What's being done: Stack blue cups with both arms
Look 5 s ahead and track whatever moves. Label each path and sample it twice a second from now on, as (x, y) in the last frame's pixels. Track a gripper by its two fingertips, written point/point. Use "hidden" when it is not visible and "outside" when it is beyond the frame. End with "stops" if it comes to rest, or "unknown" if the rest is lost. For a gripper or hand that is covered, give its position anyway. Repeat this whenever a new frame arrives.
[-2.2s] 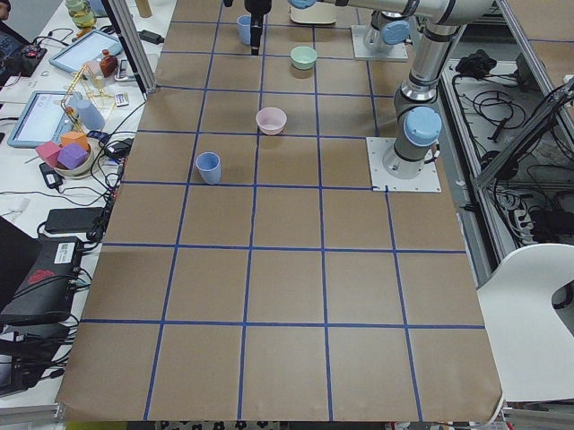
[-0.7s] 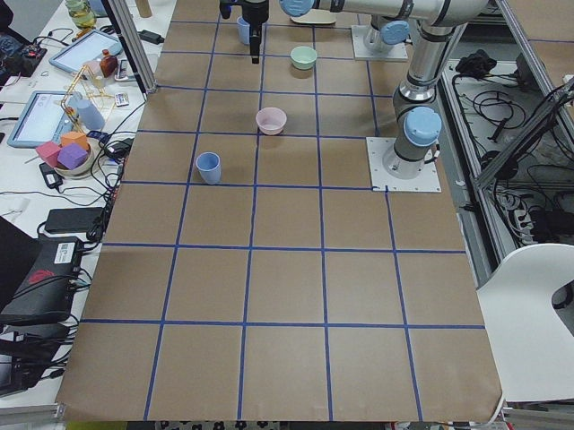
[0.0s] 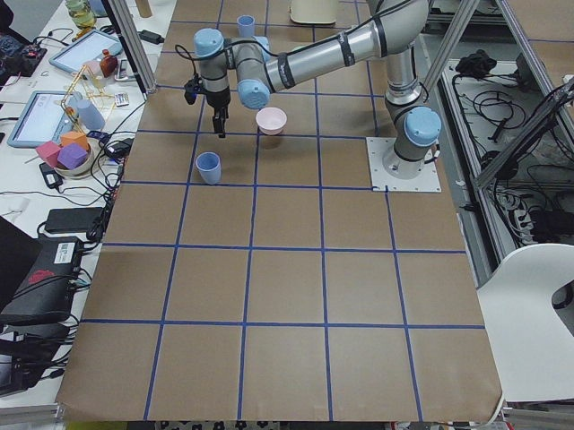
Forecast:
blue cup: (209, 168) (210, 166) (211, 164) (215, 143) (222, 115) (228, 86) (228, 80) stops
robot's left gripper: (223, 135)/(226, 117) (215, 157)/(219, 142) (213, 157)/(215, 150) (218, 120)/(218, 119) (233, 85)/(233, 84) (232, 70)/(232, 69) (231, 70)/(232, 63) (228, 62)/(230, 47) (250, 52)/(254, 35) (262, 45)/(265, 29) (257, 49)/(260, 32)

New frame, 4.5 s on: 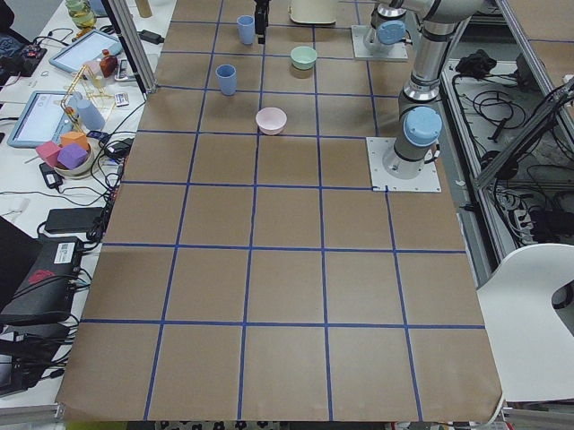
blue cup: (246, 30) (246, 30) (246, 30) (246, 30) (246, 30) (243, 27) (232, 19) (222, 20) (214, 33) (217, 43) (220, 53)
robot's right gripper: outside outside (245, 4)/outside (248, 19)/(248, 9) (250, 26)/(250, 18) (248, 20)/(248, 19) (239, 8)/(239, 7) (226, 11)/(227, 10) (219, 28)/(219, 27) (222, 40)/(223, 39) (226, 49)/(226, 49)

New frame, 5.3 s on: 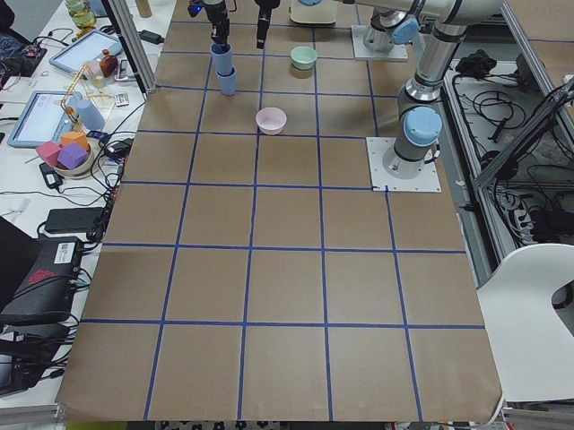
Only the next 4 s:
robot's left gripper: (260, 49)/(263, 32) (260, 49)/(263, 32) (260, 49)/(263, 32) (260, 49)/(263, 32) (260, 48)/(263, 32) (265, 50)/(268, 33) (268, 51)/(270, 34) (269, 55)/(271, 38) (267, 58)/(270, 41)
robot's right gripper: (228, 51)/(228, 51) (229, 56)/(229, 55) (227, 58)/(230, 53) (225, 26)/(228, 13) outside outside outside stops

